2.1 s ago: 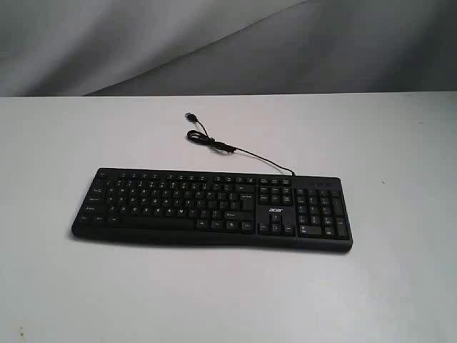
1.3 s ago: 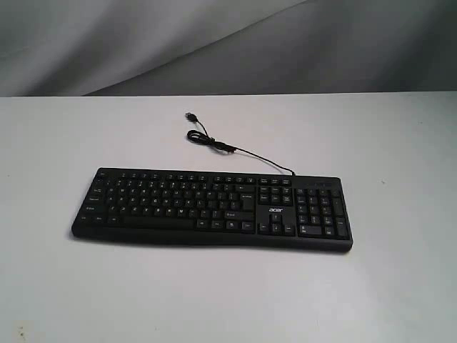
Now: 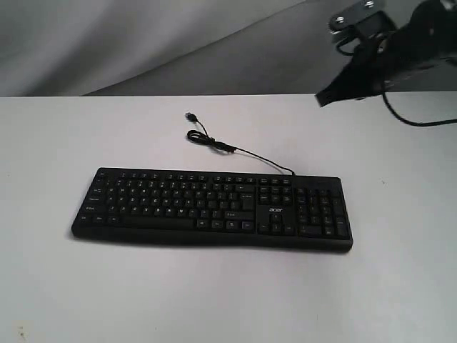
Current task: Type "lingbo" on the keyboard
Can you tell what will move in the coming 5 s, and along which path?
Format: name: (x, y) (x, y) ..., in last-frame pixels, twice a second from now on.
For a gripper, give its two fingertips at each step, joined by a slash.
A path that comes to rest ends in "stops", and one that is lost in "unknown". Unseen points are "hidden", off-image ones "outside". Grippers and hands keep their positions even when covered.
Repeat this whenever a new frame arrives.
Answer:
robot's right gripper: (345, 90)/(345, 90) (158, 195)/(158, 195) (173, 196)/(173, 196) (189, 194)/(189, 194) (193, 202)/(193, 202) (194, 203)/(194, 203) (196, 202)/(196, 202) (180, 189)/(180, 189) (181, 190)/(181, 190) (182, 193)/(182, 193) (164, 198)/(164, 198)

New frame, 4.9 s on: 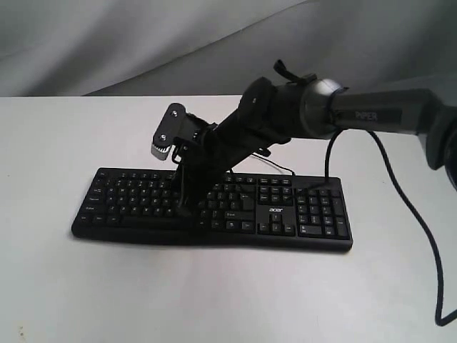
robot's right gripper: (172, 190)/(172, 190) (163, 211)/(163, 211) (165, 210)/(165, 210) (152, 195)/(152, 195) (150, 197)/(150, 197) (149, 199)/(149, 199) (148, 199)/(148, 199) (149, 206)/(149, 206) (151, 210)/(151, 210) (187, 184)/(187, 184) (193, 187)/(193, 187)

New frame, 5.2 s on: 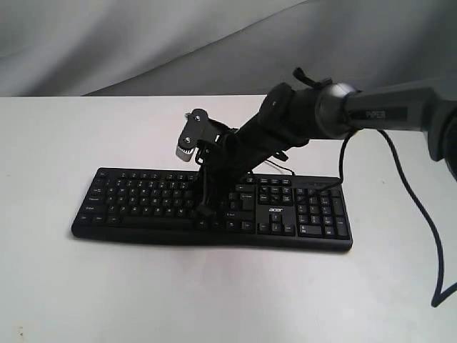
robot's right gripper: (194, 190)/(194, 190) (193, 193)/(193, 193) (186, 102)/(186, 102) outside outside outside outside stops

